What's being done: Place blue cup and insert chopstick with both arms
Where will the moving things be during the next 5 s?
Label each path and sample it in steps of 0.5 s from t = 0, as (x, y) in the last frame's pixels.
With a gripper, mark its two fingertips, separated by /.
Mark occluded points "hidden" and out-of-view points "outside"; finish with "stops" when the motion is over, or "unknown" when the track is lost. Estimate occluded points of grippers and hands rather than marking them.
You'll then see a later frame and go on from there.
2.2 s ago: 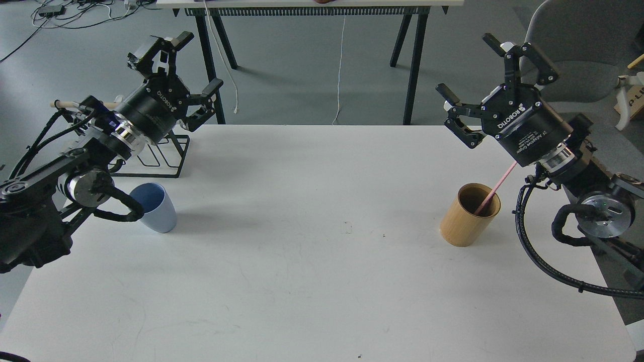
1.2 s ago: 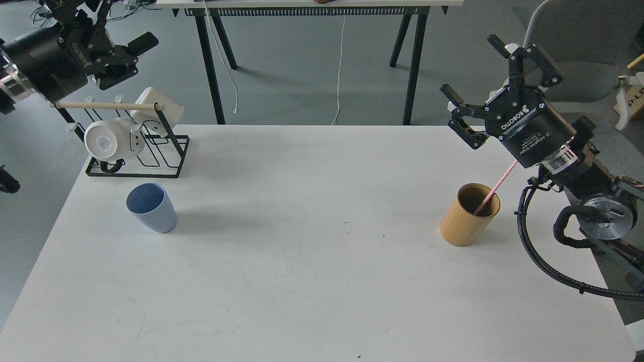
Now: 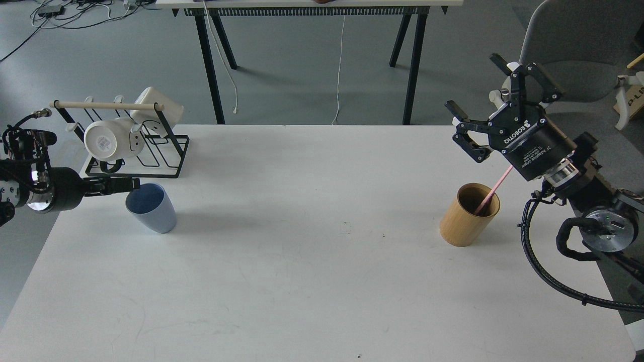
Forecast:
blue cup: (152, 207) (152, 207) (154, 202) (210, 192) (313, 181) (327, 201) (328, 212) stops
robot's left gripper: (134, 184)/(100, 187) (131, 195)/(106, 196) (129, 197)/(127, 197) (175, 158)/(174, 158) (299, 166)/(298, 165) (319, 186)/(317, 185) (318, 197)/(315, 194) (318, 197)/(314, 193) (319, 190)/(307, 182) (304, 135)/(285, 143) (285, 46)/(292, 84)
robot's right gripper: (488, 60)/(448, 102) (490, 62)/(450, 104) (493, 72)/(455, 112) (503, 63)/(463, 104) outside/(572, 23) outside/(597, 21) outside/(590, 27) outside/(589, 29) outside/(590, 25) outside/(629, 5) outside

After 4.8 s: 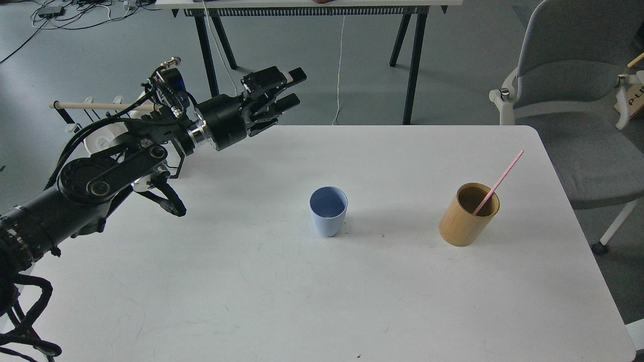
pink chopstick: (491, 192) (491, 192) (491, 192) (490, 192) (487, 189) (483, 186) (515, 163) (526, 92) (392, 93) (333, 138) (330, 152)
robot's left gripper: (301, 77)/(295, 103) (262, 34)/(278, 75) (258, 42)/(274, 82) (256, 46)/(272, 86) (253, 50)/(269, 89) (252, 52)/(269, 92) (250, 55)/(267, 94) (235, 88)/(251, 124) (220, 119)/(236, 153) (222, 121)/(237, 154) (220, 115)/(236, 149)
robot's right gripper: outside (547, 128)/(565, 144) (506, 166)/(521, 178) (487, 171)/(499, 175) (487, 172)/(490, 174) (487, 172)/(488, 173) (526, 146)/(527, 146) (548, 74)/(549, 74) (377, 79)/(377, 79) (333, 118)/(334, 118) (328, 133)/(331, 132)

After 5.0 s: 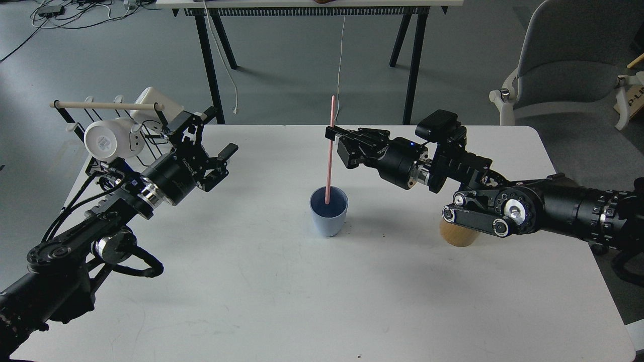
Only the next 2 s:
pink chopstick: (330, 151) (329, 182) stops
robot's left gripper: (219, 115)/(236, 149) (219, 115)/(236, 149) (204, 95)/(226, 130) (169, 54)/(199, 91) (160, 36)/(194, 74)
robot's right gripper: (329, 132)/(331, 131) (314, 142)/(333, 133) (384, 17)/(395, 35) (431, 56)/(406, 98) (431, 64)/(393, 109)

